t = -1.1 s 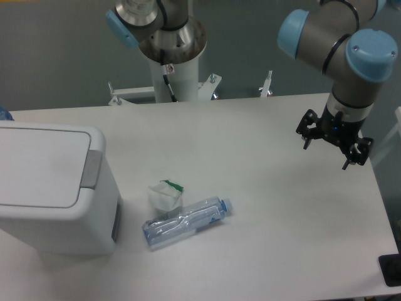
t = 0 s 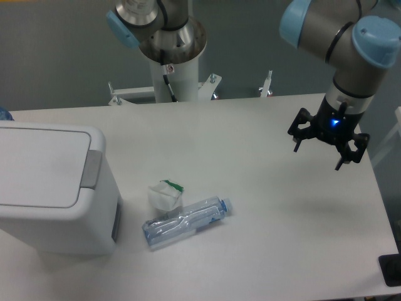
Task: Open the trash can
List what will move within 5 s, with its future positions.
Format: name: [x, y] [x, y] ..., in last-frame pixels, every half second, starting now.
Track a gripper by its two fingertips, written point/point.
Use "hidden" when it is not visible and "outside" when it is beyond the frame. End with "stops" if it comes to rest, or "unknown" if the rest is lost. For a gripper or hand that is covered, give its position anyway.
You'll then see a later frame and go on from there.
gripper: [338, 166]/[300, 148] [312, 178]/[273, 168] [262, 186]/[220, 172] [205, 183]/[161, 164] [195, 173]/[149, 154] [179, 175]/[131, 158] [154, 182]/[107, 166] [152, 182]/[104, 168] [151, 188]/[103, 175] [145, 184]/[99, 174] [141, 184]/[96, 174]

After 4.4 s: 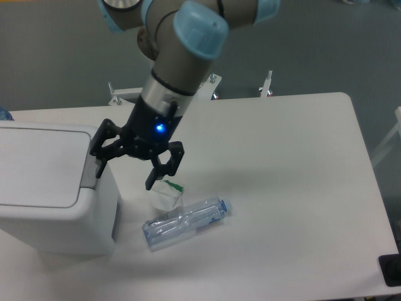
white trash can lid: [40, 167] [40, 167] [40, 167] [40, 167] [30, 150] [14, 124] hidden hidden hidden hidden hidden
gripper: [149, 185]/[103, 174] [141, 184]/[96, 174] [141, 184]/[96, 174] [142, 184]/[97, 175] [142, 184]/[97, 175] [142, 185]/[97, 175] [142, 185]/[97, 176] [142, 185]/[94, 174] [176, 186]/[125, 176] [237, 182]/[188, 175] [311, 170]/[268, 164]

